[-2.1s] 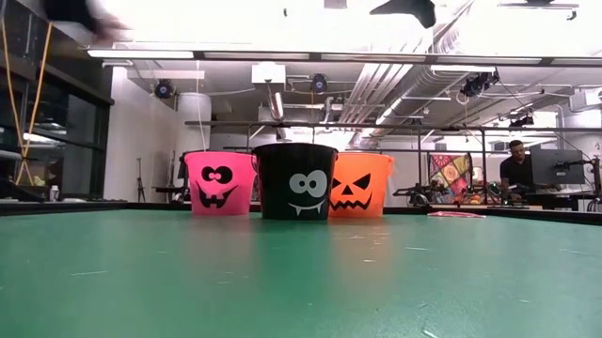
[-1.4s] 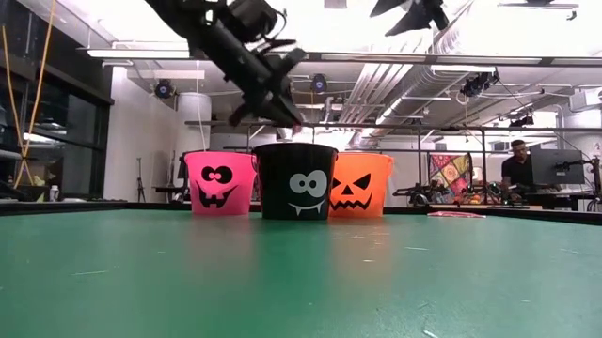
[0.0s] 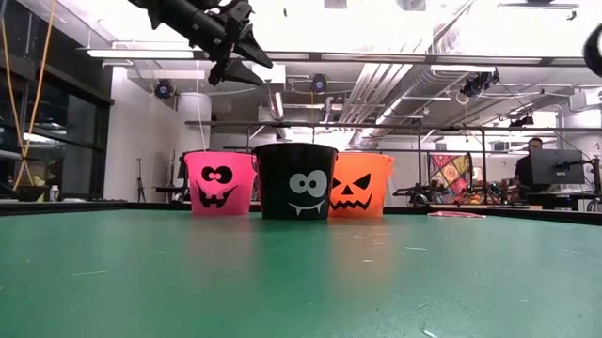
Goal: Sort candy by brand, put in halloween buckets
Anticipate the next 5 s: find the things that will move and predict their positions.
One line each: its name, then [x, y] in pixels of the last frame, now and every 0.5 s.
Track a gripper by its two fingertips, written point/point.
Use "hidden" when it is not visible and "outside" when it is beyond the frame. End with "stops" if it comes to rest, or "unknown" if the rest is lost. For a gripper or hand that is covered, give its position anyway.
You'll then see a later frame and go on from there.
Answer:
pink candy packet: hidden hidden hidden hidden [321, 78] [328, 84] [340, 98] [344, 126] hidden hidden hidden
robot's left gripper: [262, 83]/[271, 68] [263, 82]/[273, 66] [263, 82]/[273, 66] [261, 71]/[269, 53] [224, 21]/[230, 0] [226, 37]/[237, 23] [248, 68]/[262, 58] [225, 58]/[237, 45] [189, 32]/[197, 11] [193, 40]/[202, 18] [193, 37]/[204, 17]
robot's right gripper: outside outside outside [426, 155]/[426, 155] [319, 79]/[319, 79] [332, 85]/[332, 85] [343, 91]/[343, 91] [349, 140]/[349, 140] [359, 149]/[369, 153] [415, 162]/[434, 160] [442, 205]/[461, 205]

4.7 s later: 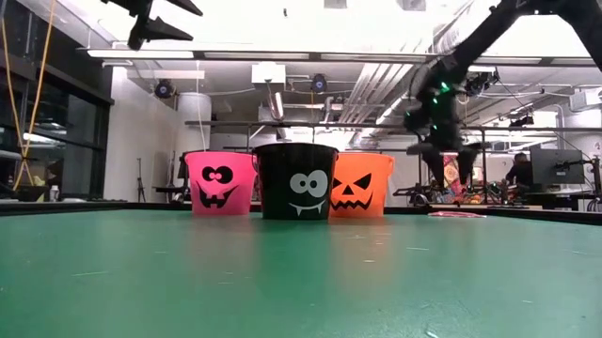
pink candy packet: [456, 214] [456, 214] [445, 187] [395, 141] [357, 127] hidden hidden hidden hidden hidden hidden
robot's left gripper: [193, 39]/[203, 17] [196, 40]/[206, 19] [197, 42]/[208, 22] [196, 42]/[205, 22] [203, 28]/[208, 5] outside [200, 42]/[200, 40] [177, 91]/[177, 91] [174, 94]/[174, 94] [174, 94]/[174, 94] [172, 89]/[172, 89]
robot's right gripper: [440, 185]/[461, 183] [443, 213]/[461, 213] [454, 212]/[457, 212] [375, 121]/[375, 122] [345, 122]/[352, 126] [363, 77]/[375, 88] [460, 50]/[461, 51] [519, 24]/[519, 24] [495, 24]/[495, 24] [456, 69]/[456, 69] [467, 92]/[467, 92]

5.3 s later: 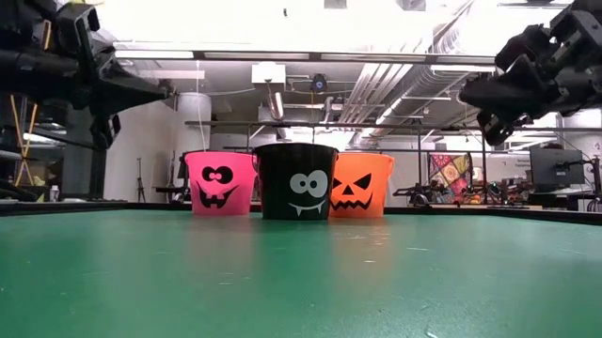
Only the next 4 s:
robot's left gripper: [166, 95]/[166, 95] [154, 77]/[154, 77] stops
robot's right gripper: [462, 97]/[462, 97] [475, 116]/[475, 116] [491, 57]/[491, 57] [490, 64]/[490, 64] [490, 65]/[490, 65] [490, 70]/[490, 70] stops

